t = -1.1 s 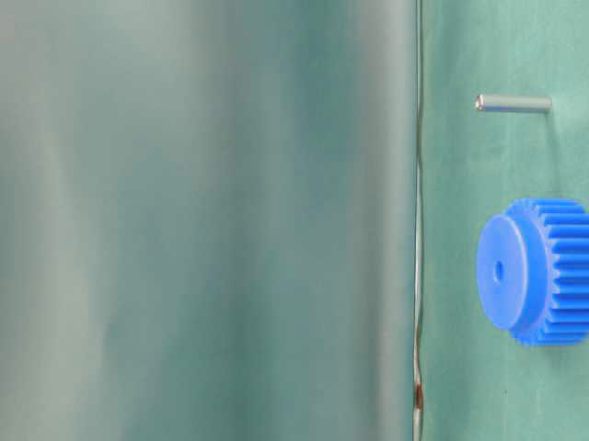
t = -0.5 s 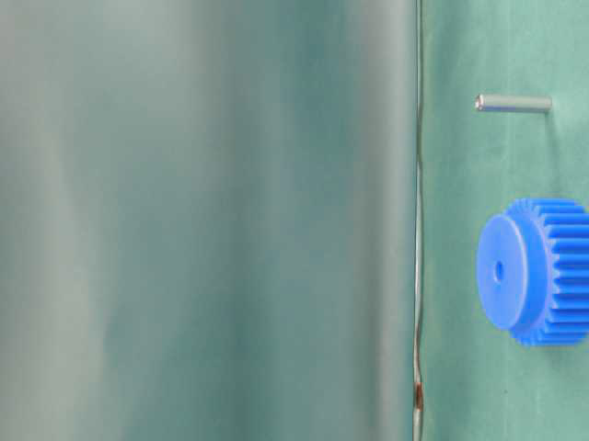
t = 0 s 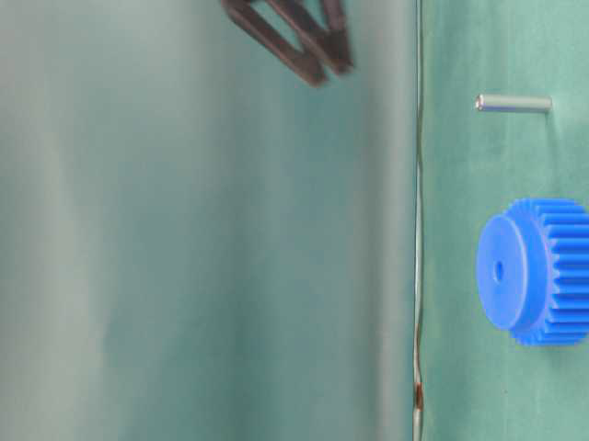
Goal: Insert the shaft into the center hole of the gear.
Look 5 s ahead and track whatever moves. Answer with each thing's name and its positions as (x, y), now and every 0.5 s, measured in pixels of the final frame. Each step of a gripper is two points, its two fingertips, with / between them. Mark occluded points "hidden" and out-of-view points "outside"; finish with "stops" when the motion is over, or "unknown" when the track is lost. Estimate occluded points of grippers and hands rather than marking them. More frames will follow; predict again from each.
silver metal shaft: (514, 104) (514, 104) (514, 104) (500, 108) (440, 122) (420, 123) (417, 191) (430, 258) (450, 264) (464, 265) (471, 267)
black robot gripper: (318, 82)/(344, 69) (457, 108)/(495, 106) (477, 109)/(490, 106) (463, 112)/(474, 109) (401, 124)/(409, 121) (381, 128)/(391, 124) (378, 194)/(386, 190) (392, 262)/(400, 259) (411, 270)/(420, 267) (425, 273)/(434, 269) (433, 275)/(442, 271)

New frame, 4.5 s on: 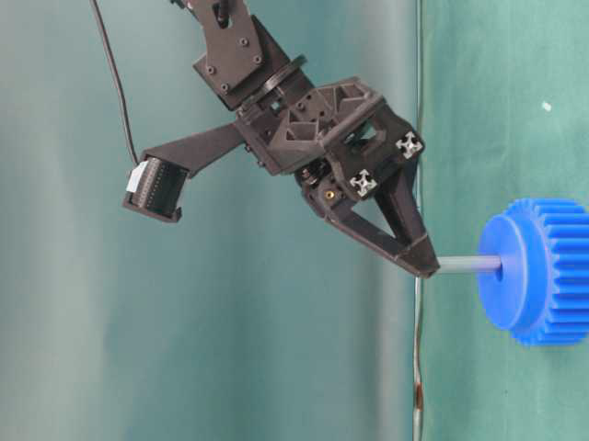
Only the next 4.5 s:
silver metal shaft: (464, 265) (471, 267) (479, 269) (486, 272) (505, 271) (520, 272) stops
black robot gripper: (425, 273)/(433, 269) (433, 275)/(441, 271) (441, 277)/(449, 273) (449, 278)/(457, 276) (469, 277)/(478, 274) (488, 276)/(499, 273) (448, 255)/(461, 251) (351, 204)/(365, 200) (255, 153)/(269, 148) (241, 89)/(254, 74)

